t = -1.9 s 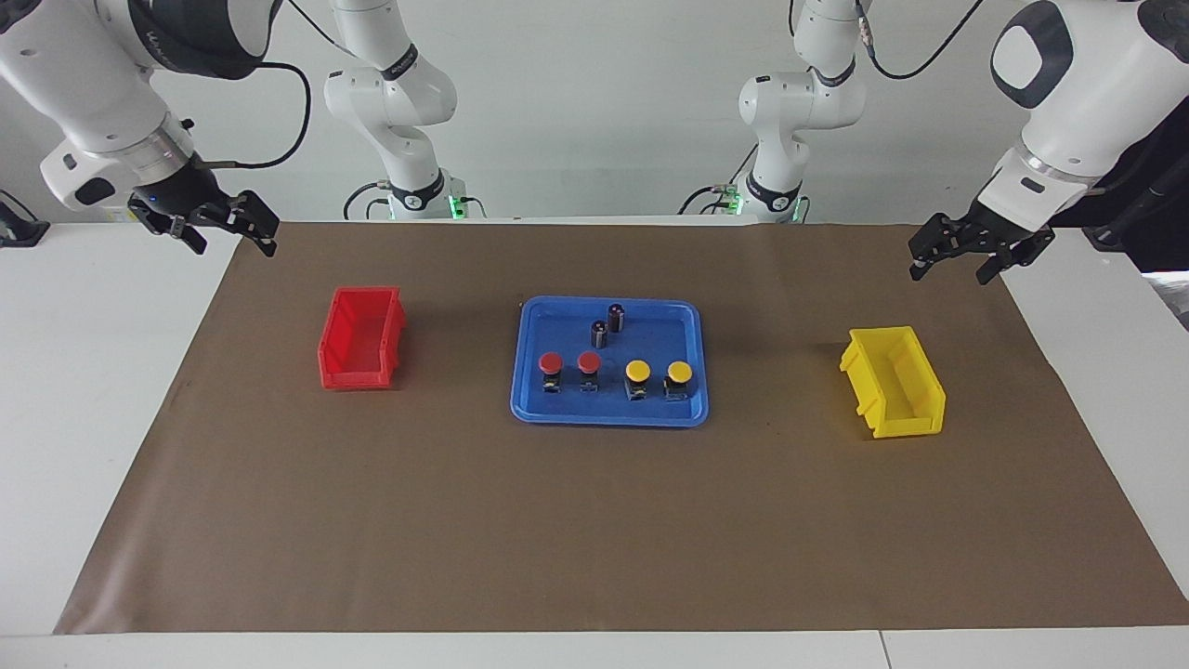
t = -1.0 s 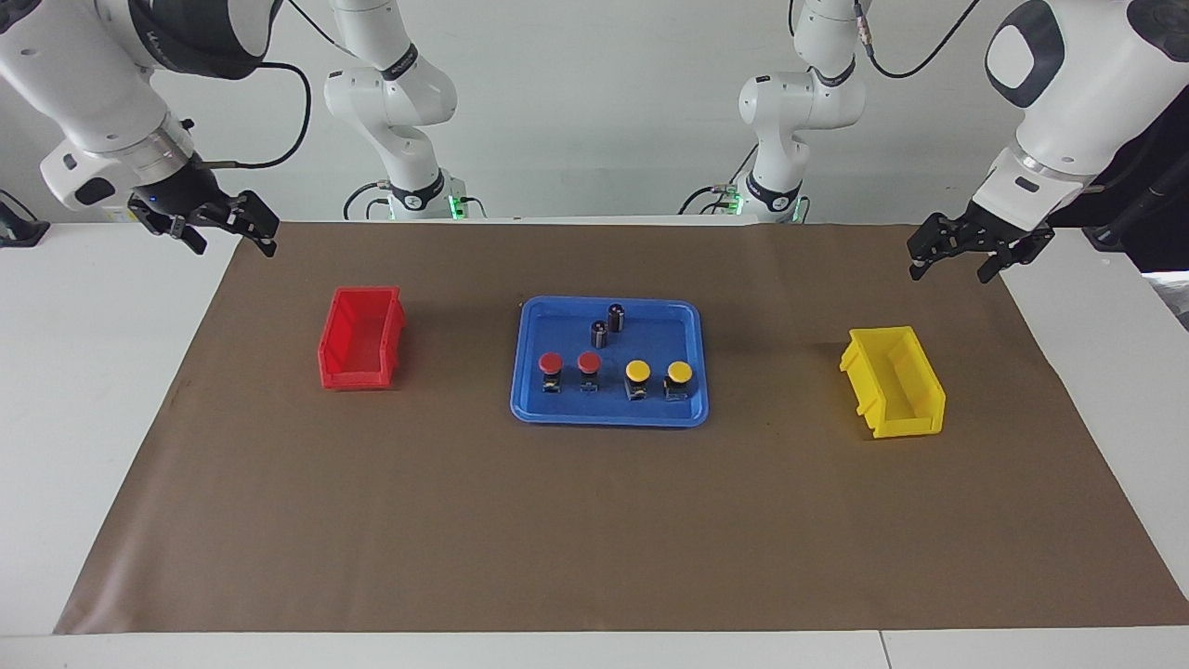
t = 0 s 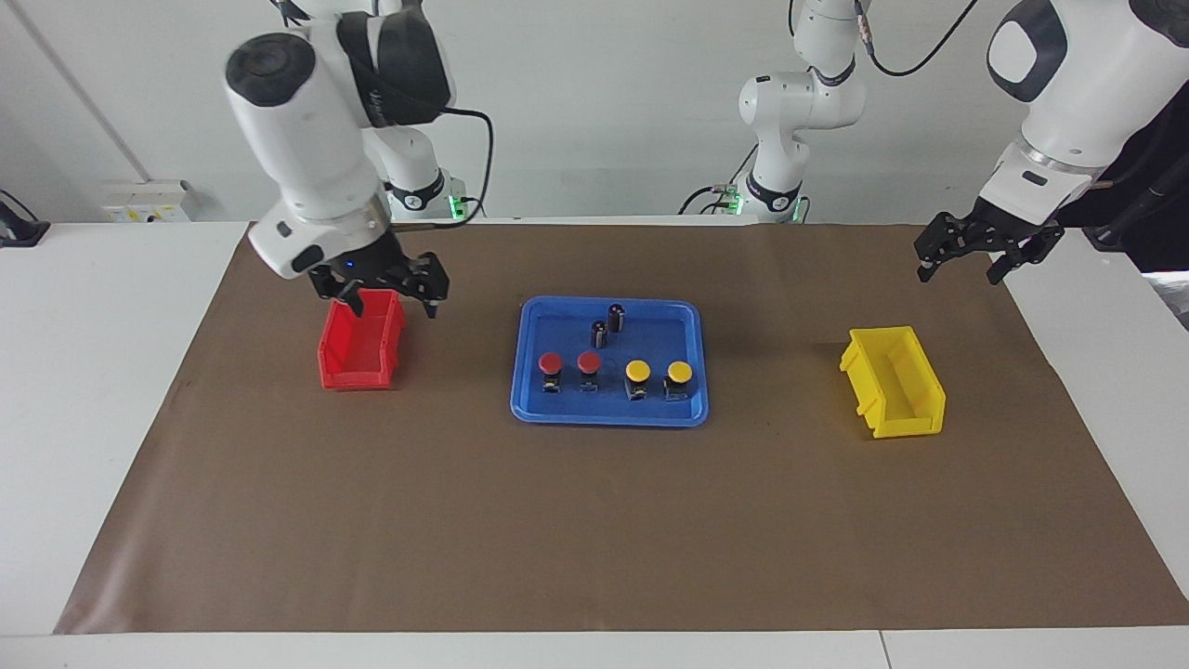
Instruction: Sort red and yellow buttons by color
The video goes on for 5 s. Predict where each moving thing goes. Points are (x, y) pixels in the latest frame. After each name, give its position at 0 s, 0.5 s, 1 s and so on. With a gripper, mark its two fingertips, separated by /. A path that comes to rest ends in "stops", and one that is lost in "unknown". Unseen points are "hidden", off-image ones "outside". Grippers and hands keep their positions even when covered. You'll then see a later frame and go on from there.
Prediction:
red push button: (550, 372) (550, 372) (550, 372) (550, 372) (550, 372) (550, 372) (550, 372) (541, 375) (402, 329) (371, 321) (353, 317)
robot's left gripper: (927, 277)/(992, 278) (928, 277)/(993, 278) (930, 277)/(995, 278) (929, 279)/(993, 280) (931, 280)/(995, 281) (933, 281)/(998, 281) (946, 281)/(1009, 279) (942, 282)/(1004, 280) (780, 306)/(836, 299) (687, 347)/(738, 342) (657, 373)/(705, 368)
robot's right gripper: (363, 312)/(430, 314) (485, 365)/(542, 366) (514, 372)/(565, 372) (519, 374)/(564, 374) (520, 373)/(563, 373) (525, 371)/(567, 370) (530, 370)/(565, 370) (532, 374)/(552, 373) (395, 327)/(418, 326) (336, 312)/(356, 310) (345, 316)/(365, 314)

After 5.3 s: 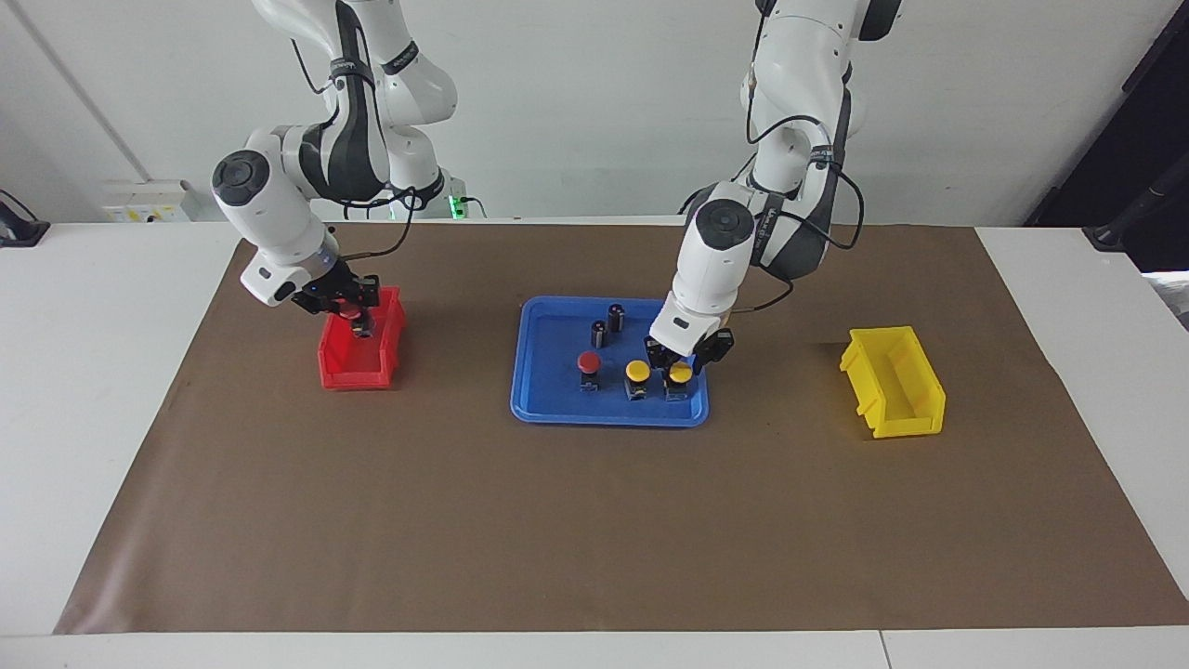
yellow push button: (678, 379) (704, 363) (794, 346) (887, 354) (905, 360) (891, 357) stops
robot's left gripper: (665, 376)/(692, 373) (672, 360)/(694, 356) (794, 340)/(818, 336) (898, 344)/(922, 339) (899, 354)/(920, 349) (880, 353)/(901, 350) (877, 353)/(898, 350) (882, 341)/(922, 337) (905, 290)/(964, 288) (908, 262)/(974, 267) (903, 262)/(969, 267)
robot's right gripper: (347, 317)/(367, 315) (354, 322)/(373, 320) (354, 320)/(376, 318) (349, 320)/(377, 317) (329, 314)/(362, 311) (439, 334)/(482, 331) (547, 377)/(585, 378) (563, 375)/(602, 376) (561, 375)/(601, 376) (567, 370)/(605, 370) (576, 369)/(599, 369)

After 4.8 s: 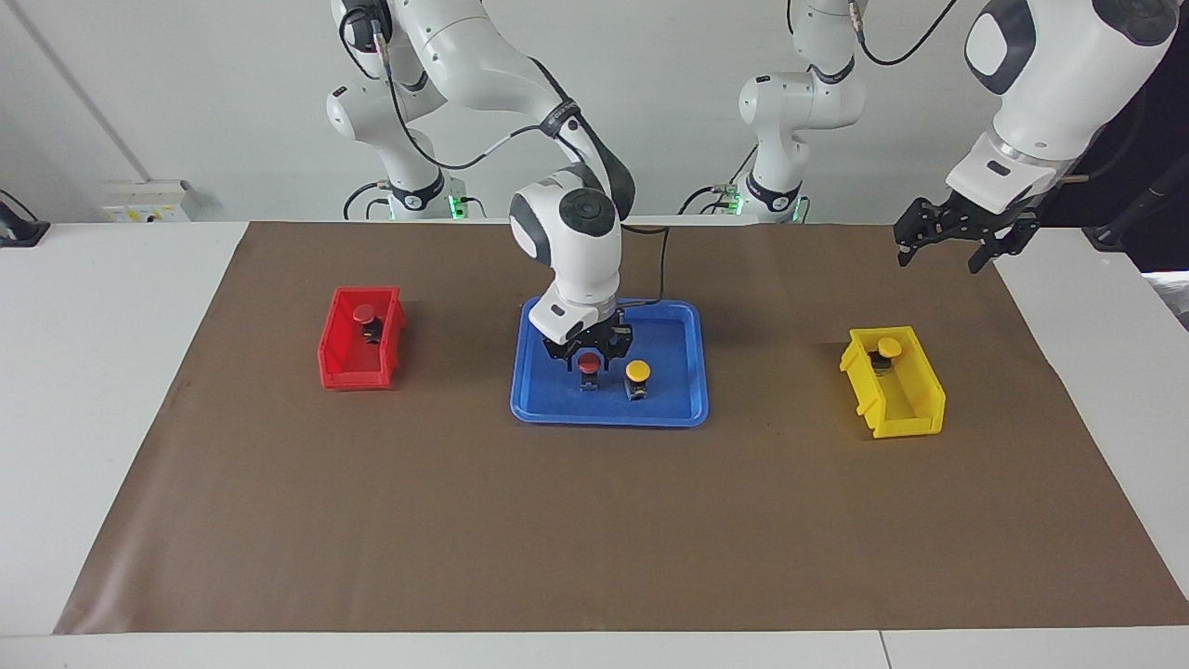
red push button: (589, 372) (586, 373) (473, 340) (359, 337) (342, 336) (349, 339) (355, 343) (361, 346) stops
yellow push button: (637, 379) (637, 379) (637, 379) (637, 379) (637, 379) (637, 379) (666, 376) (763, 364) (868, 367) (928, 380) (913, 383)
robot's left gripper: (907, 261)/(972, 267) (902, 263)/(967, 268) (792, 312)/(849, 309) (651, 343)/(703, 339) (623, 357)/(674, 353) (613, 373)/(661, 368) (625, 375)/(647, 372) (710, 345)/(734, 341) (886, 357)/(912, 356) (924, 376)/(949, 374) (906, 376)/(929, 374)
robot's right gripper: (571, 368)/(604, 368) (574, 370)/(596, 370) (459, 333)/(485, 332) (336, 333)/(360, 332) (324, 329)/(347, 328) (336, 330)/(358, 329) (339, 336)/(361, 335) (346, 344)/(368, 342) (347, 346)/(376, 343) (330, 336)/(366, 333) (276, 300)/(338, 295)

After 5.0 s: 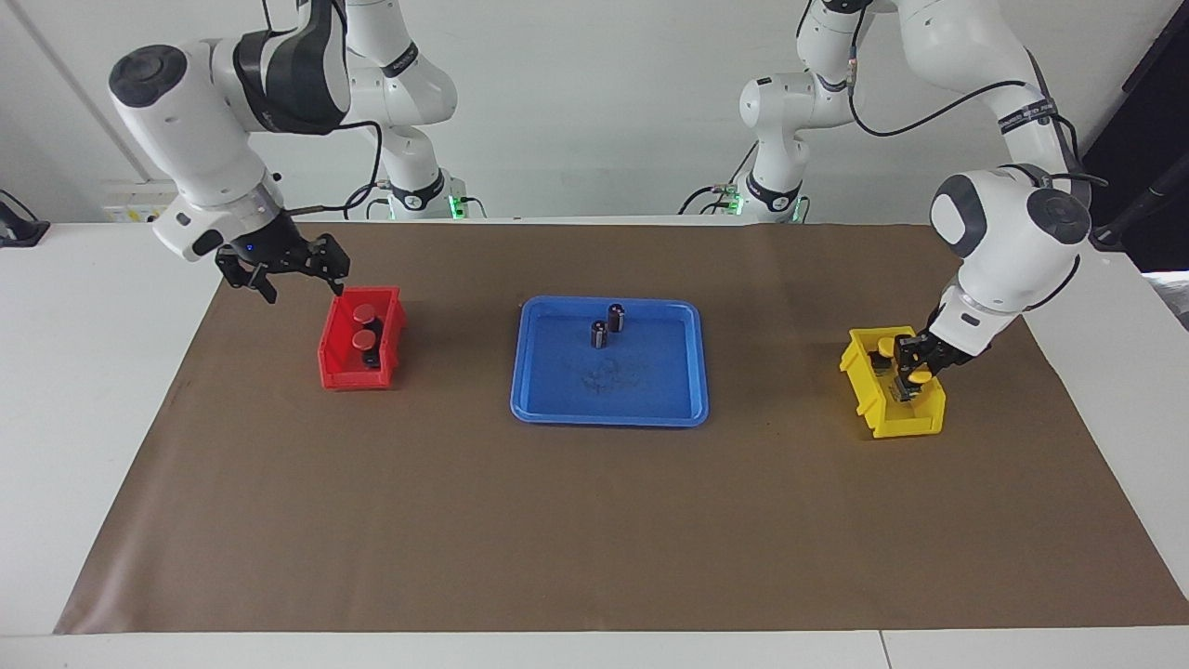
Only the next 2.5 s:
robot's left gripper: (905, 376)/(928, 374) (897, 378)/(920, 377) (889, 387)/(911, 386) (882, 385)/(931, 383) (904, 350)/(960, 348) (911, 279)/(972, 279)
robot's right gripper: (274, 298)/(336, 292) (225, 248)/(296, 243) (224, 259)/(293, 257) stops

